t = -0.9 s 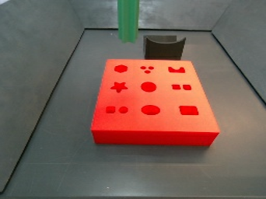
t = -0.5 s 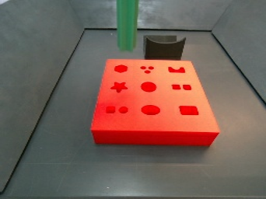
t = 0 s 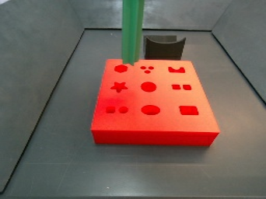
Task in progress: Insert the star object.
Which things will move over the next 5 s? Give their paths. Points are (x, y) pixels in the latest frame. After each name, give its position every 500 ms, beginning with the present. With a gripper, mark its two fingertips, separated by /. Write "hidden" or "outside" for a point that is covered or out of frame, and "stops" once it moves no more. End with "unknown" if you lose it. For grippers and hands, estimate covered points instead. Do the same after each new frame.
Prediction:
green star peg: (133, 19) (135, 25) (133, 30) (127, 33) (123, 42) (120, 50) (119, 51) (117, 53) (118, 53) (117, 54) (115, 57)
gripper: outside outside (137, 6)/(117, 3) (131, 14)/(114, 9) (125, 29)/(109, 24) (122, 36)/(107, 31) (118, 39)/(104, 33) (120, 41)/(105, 35) (123, 42)/(107, 36) (120, 43)/(104, 37) (118, 49)/(103, 42)

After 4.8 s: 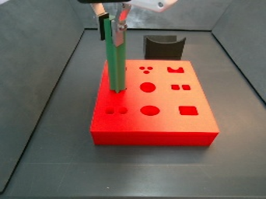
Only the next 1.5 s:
green star peg: (116, 55) (115, 60) (117, 64) (121, 67)
gripper: (119, 44)/(103, 38) (118, 59)/(104, 52) (123, 70)/(109, 62) (124, 71)/(111, 63)

